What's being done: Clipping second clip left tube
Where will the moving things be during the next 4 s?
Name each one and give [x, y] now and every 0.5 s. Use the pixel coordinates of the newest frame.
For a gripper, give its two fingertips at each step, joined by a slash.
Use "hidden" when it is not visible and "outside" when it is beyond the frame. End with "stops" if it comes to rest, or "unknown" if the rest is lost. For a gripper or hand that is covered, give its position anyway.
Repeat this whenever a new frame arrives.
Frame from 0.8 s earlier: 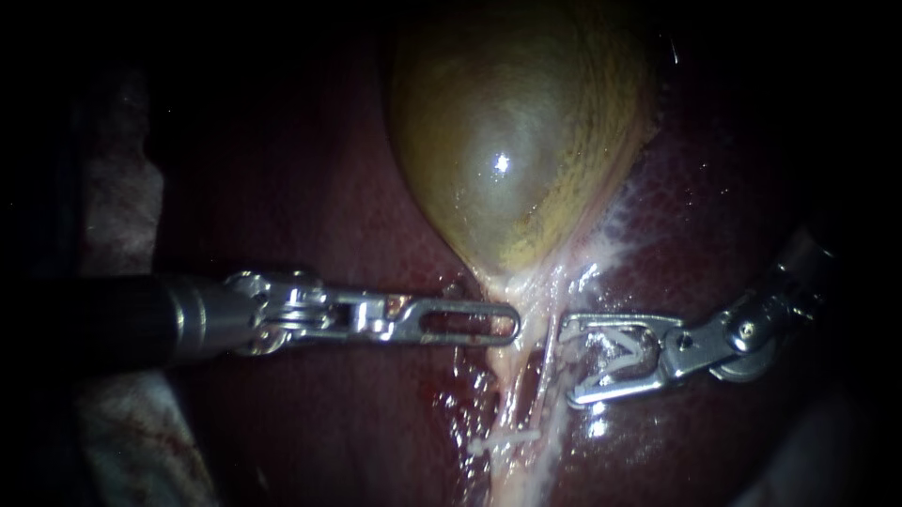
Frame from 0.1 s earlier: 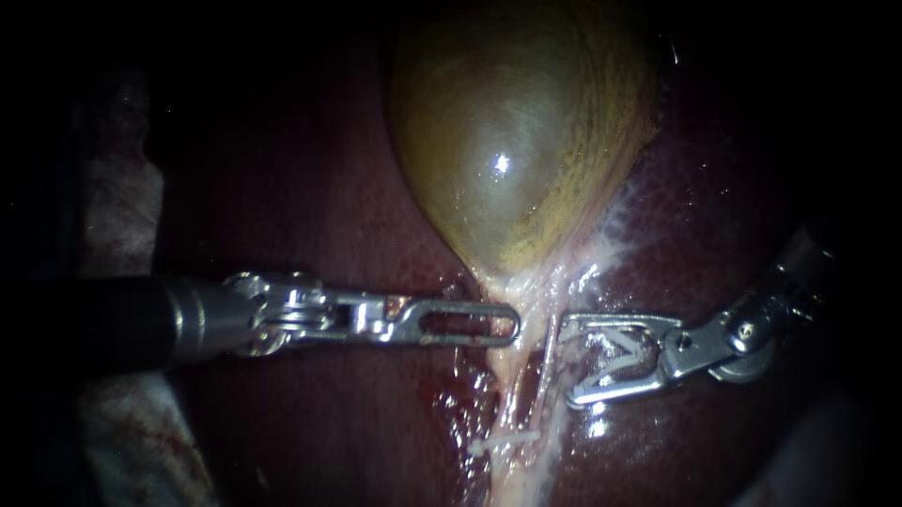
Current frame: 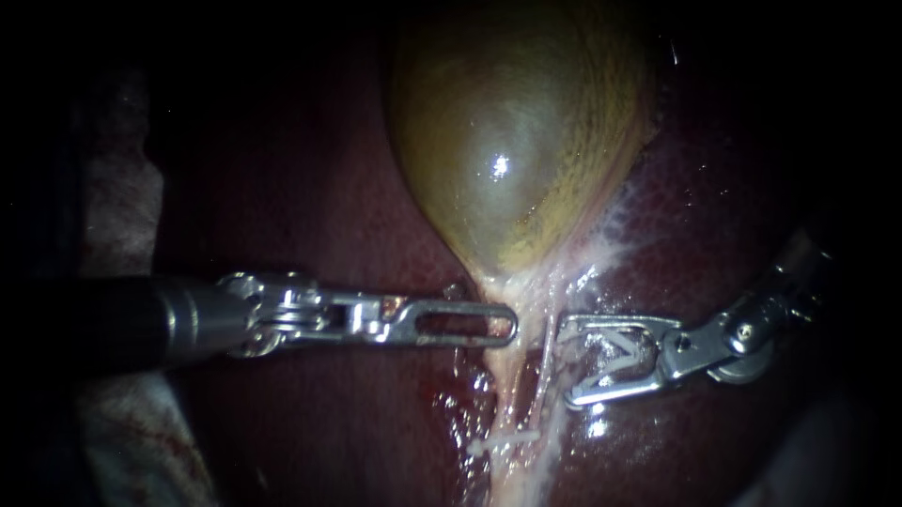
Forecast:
white surgical clip: [605, 356] [582, 370] [565, 382] [554, 406] [544, 404] [533, 412] [523, 421] [513, 430] [505, 437]
right gripper: [561, 321]/[568, 403] [543, 335]/[545, 418] [527, 345]/[531, 425] [516, 377]/[521, 451] [514, 375]/[510, 446] [511, 380]/[493, 452] [496, 397]/[482, 453] [478, 416]/[472, 453] [464, 431]/[465, 452]

